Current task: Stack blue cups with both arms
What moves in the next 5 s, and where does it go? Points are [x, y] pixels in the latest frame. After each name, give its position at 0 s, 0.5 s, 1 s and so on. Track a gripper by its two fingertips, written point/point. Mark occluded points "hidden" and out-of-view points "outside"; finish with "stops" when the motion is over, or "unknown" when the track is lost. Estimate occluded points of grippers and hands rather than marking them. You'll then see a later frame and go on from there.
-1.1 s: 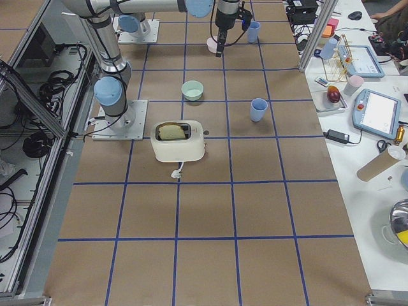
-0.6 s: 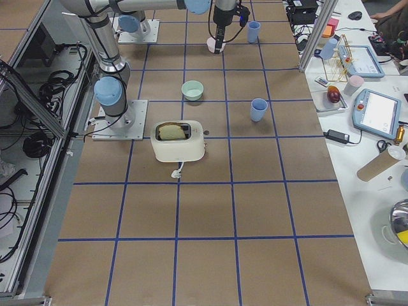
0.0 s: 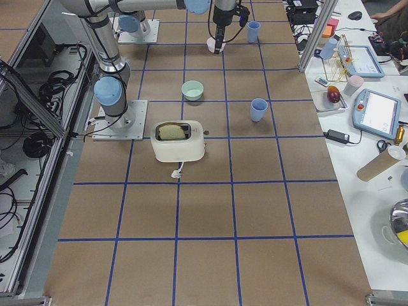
blue cup: [258, 110] [258, 110] [258, 110] [258, 110] [258, 110] [258, 110] [258, 110] [258, 110] [258, 110] [258, 107] [247, 83]
blue cup: [253, 32] [253, 32] [253, 32] hidden hidden [235, 47] [232, 50] [227, 54] [223, 59] stops
left gripper: [217, 54]/[217, 50] [216, 55]/[217, 51] [217, 57]/[217, 53] [232, 72]/[232, 68] [247, 87]/[247, 83] [257, 103]/[257, 98] [260, 111]/[259, 107] [259, 115]/[259, 111] [258, 117]/[258, 115] [260, 110]/[260, 108] [248, 87]/[248, 84]
right gripper: outside outside [254, 31]/[254, 27] [254, 32]/[253, 30] [253, 34]/[253, 32] [243, 45]/[243, 43] [234, 52]/[234, 50] [229, 55]/[229, 53] [225, 59]/[225, 57] [226, 59]/[226, 55] outside

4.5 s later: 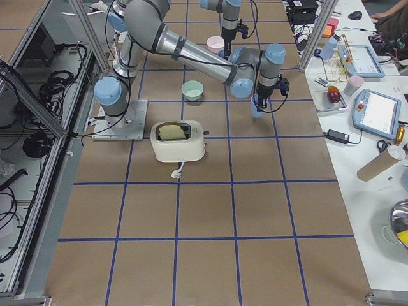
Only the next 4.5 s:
blue cup: [258, 106] [247, 83] [236, 60] [228, 46] [224, 44] [222, 49] [223, 52] stops
left gripper: [260, 110]/[260, 108] [248, 86]/[248, 84] [235, 62]/[235, 60] [227, 48]/[227, 47] [223, 46]/[223, 44] [221, 51]/[221, 48] [225, 51]/[225, 48] [229, 52]/[229, 49] [228, 55]/[228, 52] [227, 58]/[228, 55]

